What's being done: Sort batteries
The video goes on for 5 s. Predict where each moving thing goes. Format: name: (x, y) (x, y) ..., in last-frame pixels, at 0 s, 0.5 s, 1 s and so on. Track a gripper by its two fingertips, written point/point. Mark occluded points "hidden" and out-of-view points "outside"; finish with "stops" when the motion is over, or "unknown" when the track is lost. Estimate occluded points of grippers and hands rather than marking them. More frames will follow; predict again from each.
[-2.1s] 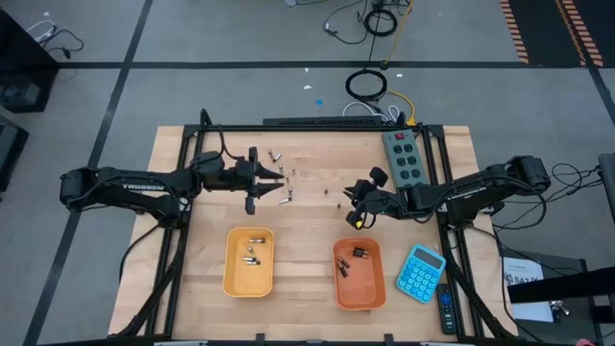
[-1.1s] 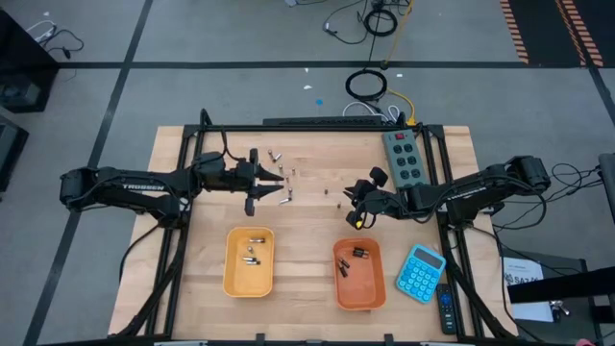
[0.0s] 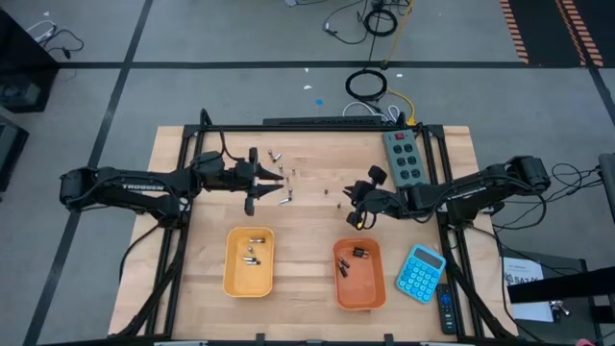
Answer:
robot's left gripper: (284, 179)/(284, 186) (284, 188)/(284, 195) (280, 170)/(282, 176) (277, 163)/(279, 169) (272, 158)/(274, 164) (269, 148)/(273, 157) (265, 146)/(270, 155) (269, 144)/(274, 154) (269, 147)/(274, 156) (270, 149)/(272, 154) (269, 150)/(270, 152)
robot's right gripper: (343, 190)/(345, 188) (344, 190)/(345, 188) (335, 188)/(337, 186) (327, 215)/(327, 213) (327, 205)/(328, 203) (329, 206)/(329, 204) stops

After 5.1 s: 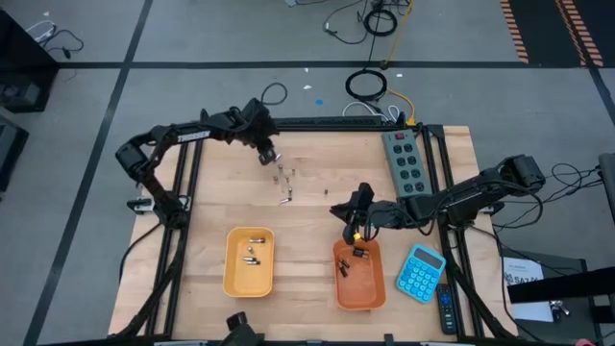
silver battery: hidden hidden hidden hidden hidden hidden (253, 243) (262, 252) stops
silver battery: (249, 259) (249, 259) (249, 259) (249, 259) (249, 259) (249, 259) (250, 264) (252, 278) (254, 283) stops
silver battery: (253, 262) (253, 262) (253, 262) (253, 262) (253, 262) (253, 262) (253, 268) (258, 286) stops
robot's left gripper: (272, 144)/(273, 146) (270, 153)/(271, 156) (254, 212)/(253, 215) (246, 232)/(245, 235) (243, 241)/(242, 244) (240, 247)/(239, 253) (238, 247)/(236, 256) (249, 238)/(247, 248) (266, 196)/(267, 207) (271, 179)/(274, 189) (272, 174)/(276, 186)

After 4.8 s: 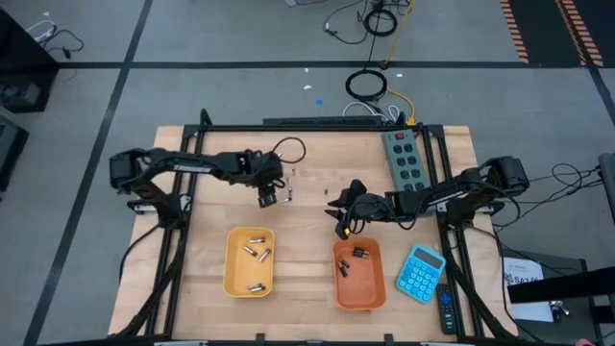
robot's left gripper: (270, 175)/(273, 188) (275, 172)/(279, 184) (275, 175)/(275, 177) (273, 174)/(273, 177) (269, 179)/(269, 182) (254, 236)/(253, 239) (254, 244)/(252, 253) (290, 214)/(288, 228) (293, 194)/(292, 209) (288, 190)/(288, 205) (288, 190)/(288, 205)
robot's right gripper: (325, 210)/(327, 204) (325, 210)/(327, 204) (325, 213)/(327, 207) (325, 213)/(327, 207) (326, 213)/(328, 207) (326, 212)/(328, 206) (325, 211)/(328, 206) (329, 206)/(332, 199) (337, 204)/(343, 194) (337, 202)/(341, 193) (333, 206)/(337, 197)

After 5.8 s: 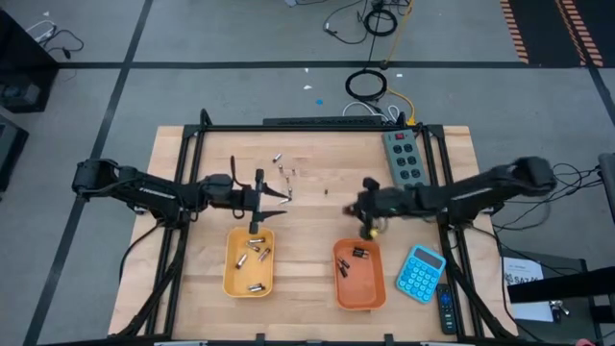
small black battery: (346, 210) hidden (363, 269) stops
robot's left gripper: (289, 198)/(287, 212) (288, 184)/(288, 198) (289, 186)/(288, 201) (289, 186)/(288, 201) (289, 186)/(288, 201) (292, 183)/(292, 197) (294, 174)/(296, 186) (297, 171)/(298, 184) (298, 176)/(298, 189) (298, 183)/(298, 196) (294, 202)/(295, 215)
robot's right gripper: (343, 211)/(343, 210) (355, 254)/(355, 250) (350, 222)/(353, 214) (341, 203)/(344, 195) (337, 202)/(339, 194) (335, 195)/(338, 187) (333, 191)/(335, 183) (332, 187)/(335, 179) (331, 191)/(335, 182) (327, 188)/(329, 180) (327, 185)/(329, 177)

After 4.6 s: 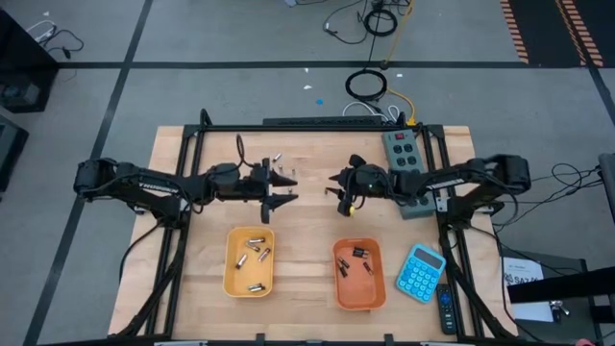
robot's left gripper: (298, 184)/(298, 197) (292, 205)/(294, 218) (291, 213)/(292, 226) (291, 213)/(292, 226) (291, 213)/(292, 226) (291, 213)/(292, 226) (291, 213)/(292, 226) (291, 213)/(292, 226) (290, 209)/(292, 222) (284, 213)/(286, 226) (284, 208)/(284, 222)

